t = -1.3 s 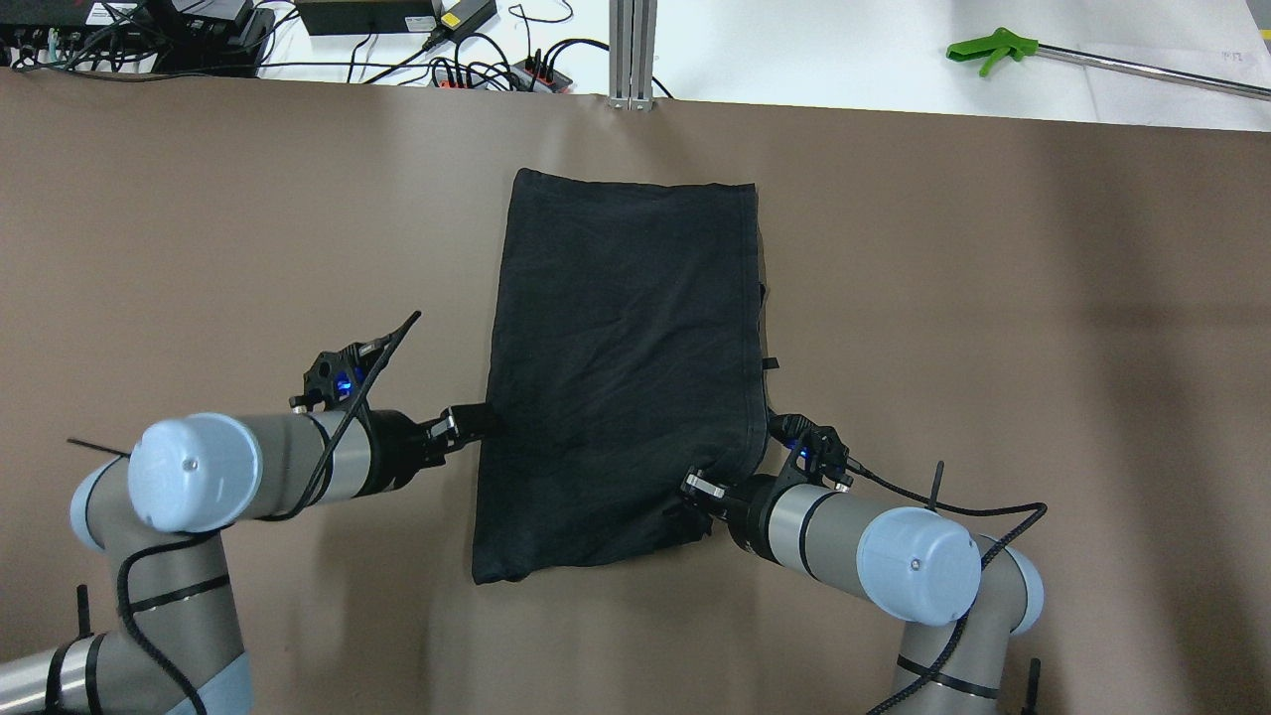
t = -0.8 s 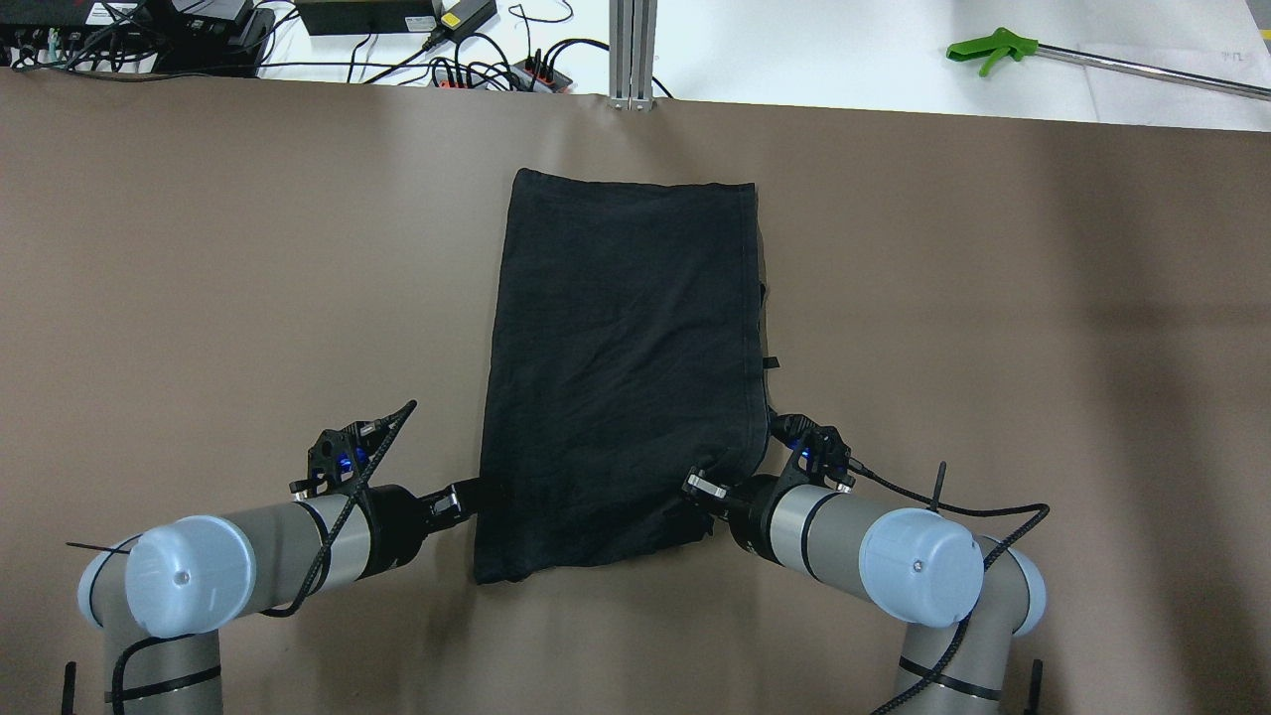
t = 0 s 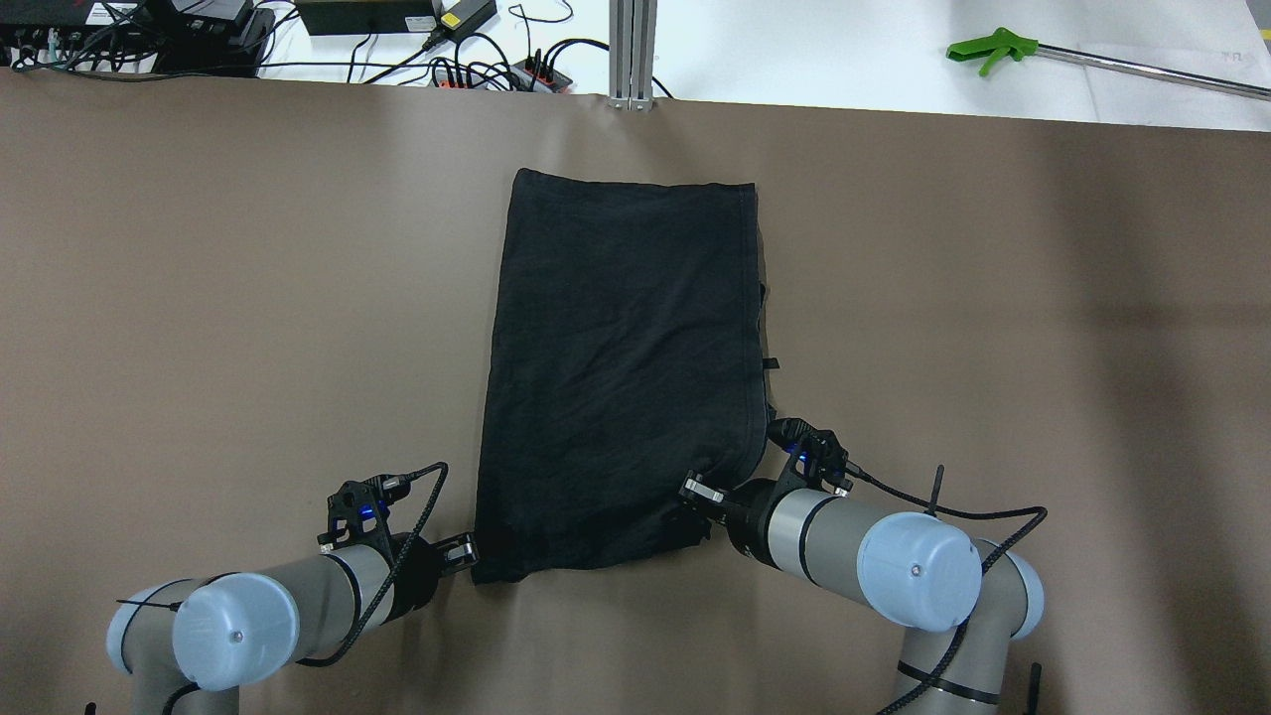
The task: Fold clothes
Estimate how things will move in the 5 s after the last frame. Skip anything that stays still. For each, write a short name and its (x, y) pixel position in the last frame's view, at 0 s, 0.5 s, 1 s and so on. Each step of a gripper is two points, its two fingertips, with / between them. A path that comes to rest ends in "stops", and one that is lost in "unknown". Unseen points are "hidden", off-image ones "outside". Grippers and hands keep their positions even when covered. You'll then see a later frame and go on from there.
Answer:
black garment: (624, 373) (625, 373) (636, 392) (658, 441) (666, 465) (671, 410) (673, 381) (674, 374) (675, 366) stops
robot's left gripper: (459, 551)/(512, 531) (490, 555)/(515, 546) (525, 554)/(527, 553) (560, 553)/(562, 552) (528, 555)/(530, 555) (577, 442)/(578, 441) (576, 335)/(577, 334) (569, 320)/(570, 319) (570, 319)/(571, 318) (566, 320)/(577, 313) (517, 288)/(566, 258)
robot's right gripper: (679, 489)/(683, 491) (680, 486)/(683, 488) (689, 497)/(693, 499) (712, 587)/(716, 589) (717, 568)/(721, 570) (739, 465)/(743, 467) (734, 393)/(738, 396) (739, 352)/(743, 354) (732, 342)/(735, 345) (728, 329)/(751, 342) (715, 306)/(771, 339)

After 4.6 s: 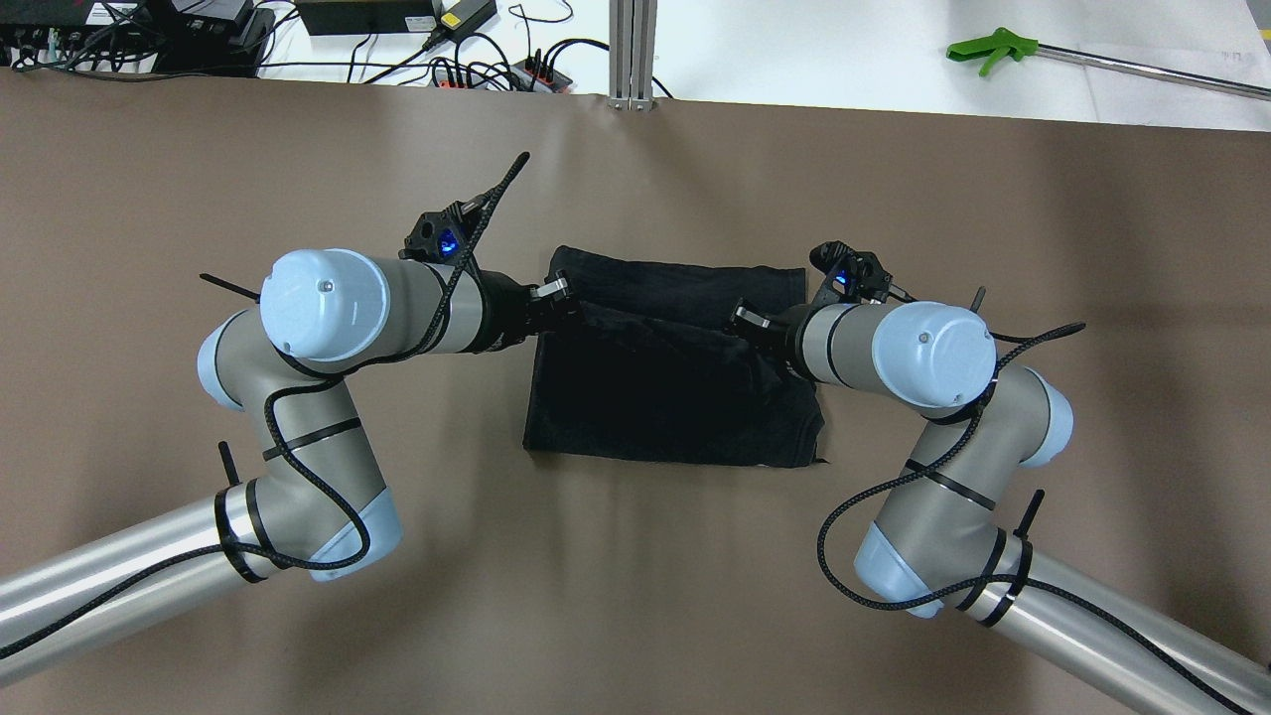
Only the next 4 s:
robot's left gripper: (562, 319)/(578, 310) (509, 283)/(562, 250) (451, 255)/(507, 222) (405, 241)/(461, 209) (396, 244)/(452, 212) (394, 251)/(447, 221) (401, 252)/(453, 222) (361, 210)/(413, 179) (184, 147)/(246, 134)
robot's right gripper: (728, 326)/(756, 341) (713, 306)/(770, 339) (681, 350)/(741, 379) (634, 385)/(700, 405) (635, 390)/(699, 402) (682, 310)/(744, 314) (775, 209)/(837, 206) (826, 174)/(889, 166) (1001, 198)/(1064, 169)

